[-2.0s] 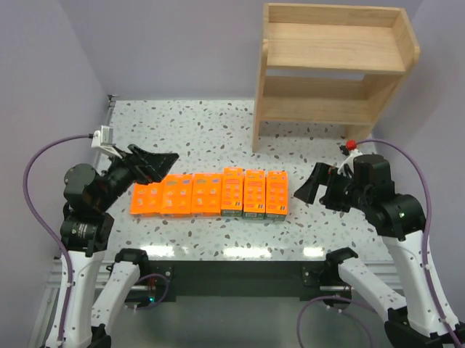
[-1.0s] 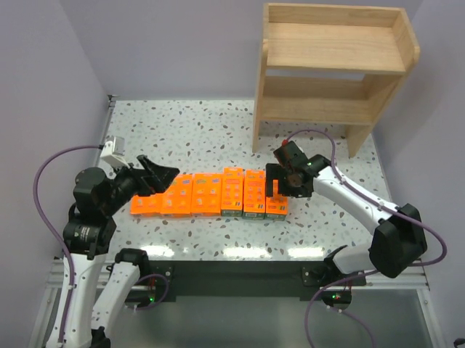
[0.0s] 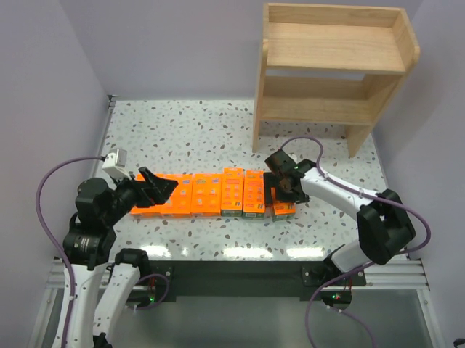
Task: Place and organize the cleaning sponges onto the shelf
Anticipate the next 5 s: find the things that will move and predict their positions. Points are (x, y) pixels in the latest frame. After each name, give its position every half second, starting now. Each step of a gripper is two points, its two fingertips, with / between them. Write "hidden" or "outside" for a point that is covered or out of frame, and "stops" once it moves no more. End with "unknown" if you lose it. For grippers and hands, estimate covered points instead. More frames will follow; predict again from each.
orange sponge box with green end: (280, 196) (282, 196) (283, 196) (286, 196) (301, 139) (330, 58) (368, 39) (389, 32) (388, 34) (379, 42) (375, 46)
robot's left gripper: (156, 183)/(176, 181) (162, 189)/(182, 187) (163, 191)/(183, 189) (165, 191)/(184, 189) (165, 185)/(184, 183) (164, 178)/(184, 176) (164, 177)/(183, 175) (165, 175)/(184, 173) (168, 175)/(186, 173) stops
robot's right gripper: (271, 203)/(296, 202) (276, 211)/(301, 208) (275, 209)/(297, 207) (279, 210)/(297, 210) (290, 163)/(312, 165) (315, 81)/(342, 85) (352, 52)/(380, 58) (384, 45)/(410, 55) (367, 52)/(390, 62) (366, 46)/(394, 59) (378, 35)/(408, 53)

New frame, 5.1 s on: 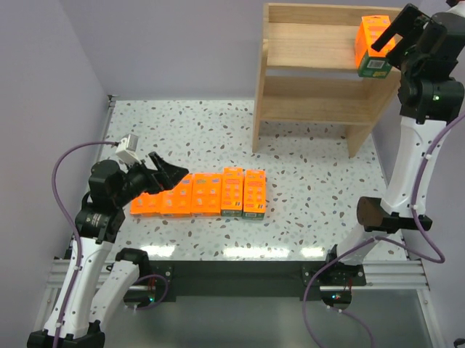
orange sponge box with green end: (254, 194) (254, 194) (254, 194) (254, 194) (254, 194) (254, 194) (254, 194) (254, 194) (254, 194) (257, 193) (268, 184)
robot's left gripper: (169, 173)/(187, 170) (168, 174)/(186, 170) (168, 176)/(186, 173) (167, 177)/(185, 173) (165, 180)/(184, 176) (164, 179)/(183, 175) (164, 179)/(184, 175) (158, 185)/(178, 181) (156, 189)/(176, 185) stops
robot's right gripper: (386, 33)/(416, 52) (374, 64)/(374, 64) (345, 66)/(345, 66) (353, 52)/(353, 52) (352, 41)/(352, 42) (315, 91)/(318, 91) (265, 199)/(284, 198) (249, 211)/(273, 209) (243, 207)/(267, 206) (247, 204)/(272, 203) (267, 194)/(291, 193)

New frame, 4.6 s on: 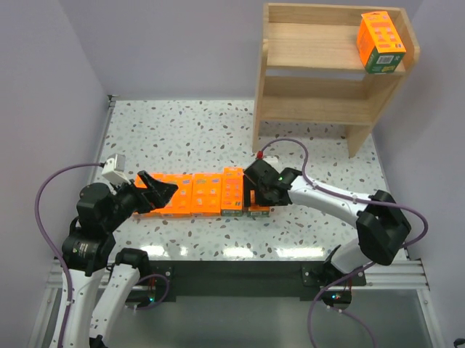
orange sponge box with green end: (259, 192) (272, 181) (272, 181) (272, 181) (277, 171) (317, 108) (350, 47) (351, 38) (357, 34) stops
robot's right gripper: (249, 203)/(274, 202) (269, 194)/(293, 191) (269, 194)/(292, 186) (265, 193)/(288, 185) (273, 193)/(290, 188) (303, 129)/(327, 126) (311, 67)/(339, 68) (336, 63)/(362, 66) (339, 55)/(364, 59) (336, 46)/(361, 52) (340, 48)/(365, 54)

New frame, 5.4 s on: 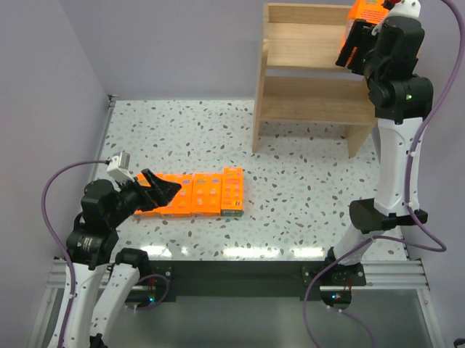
orange sponge box with green end: (365, 33) (355, 41) (347, 64) (338, 130) (333, 179) (338, 180) (339, 181) (339, 181) (342, 185) (326, 192) (271, 198)
robot's right gripper: (346, 49)/(372, 55) (341, 56)/(366, 61) (334, 53)/(367, 59) (340, 41)/(374, 49) (349, 113)/(381, 121) (333, 162)/(362, 171) (335, 165)/(363, 173) (332, 160)/(356, 168) (341, 164)/(347, 166) (333, 173)/(335, 174) (273, 182)/(275, 182)

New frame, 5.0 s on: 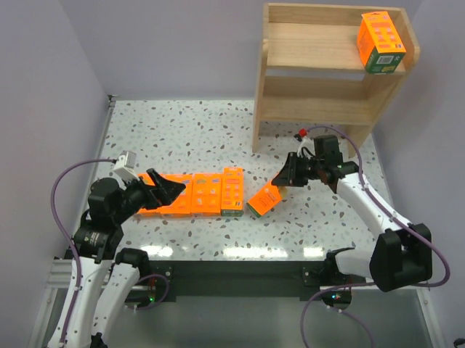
orange sponge box with green end: (267, 198) (270, 206) (273, 208) (275, 210) (277, 211) (274, 207) (271, 205) (270, 206) (271, 206) (271, 206) (278, 202)
robot's left gripper: (165, 188)/(184, 185) (167, 187)/(185, 184) (198, 176)/(211, 176) (247, 185)/(247, 185) (258, 186)/(258, 186) (264, 204)/(264, 204) (270, 209)/(270, 209) (266, 204)/(266, 204) (257, 214)/(258, 214) (268, 203)/(268, 204) (277, 202)/(278, 202)
robot's right gripper: (273, 182)/(275, 183) (282, 188)/(284, 188) (293, 177)/(308, 180) (296, 219)/(296, 219) (288, 223)/(289, 223) (282, 215)/(282, 215) (277, 199)/(277, 199) (291, 194)/(292, 194) (278, 205)/(278, 205) (276, 207)/(276, 207) (300, 200)/(308, 201)

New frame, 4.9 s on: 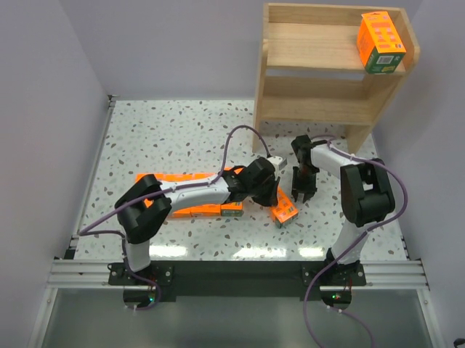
orange sponge box with green end: (278, 202) (278, 202) (278, 202) (278, 202) (272, 189) (267, 180) (263, 176) (262, 176) (261, 176) (264, 170) (270, 157)
robot's left gripper: (277, 202)/(277, 202) (279, 193)/(280, 193) (239, 181)/(240, 181) (213, 194)/(213, 194) (208, 195)/(208, 195) (204, 197)/(205, 197) (201, 197)/(201, 197) stops
robot's right gripper: (296, 200)/(303, 201) (298, 187)/(325, 190) (279, 210)/(304, 204) (272, 214)/(295, 205) (269, 210)/(288, 203) (253, 188)/(274, 184) (254, 184)/(278, 180) (261, 195)/(284, 192) (258, 190)/(279, 184) (261, 193)/(278, 187) (275, 157)/(295, 152)

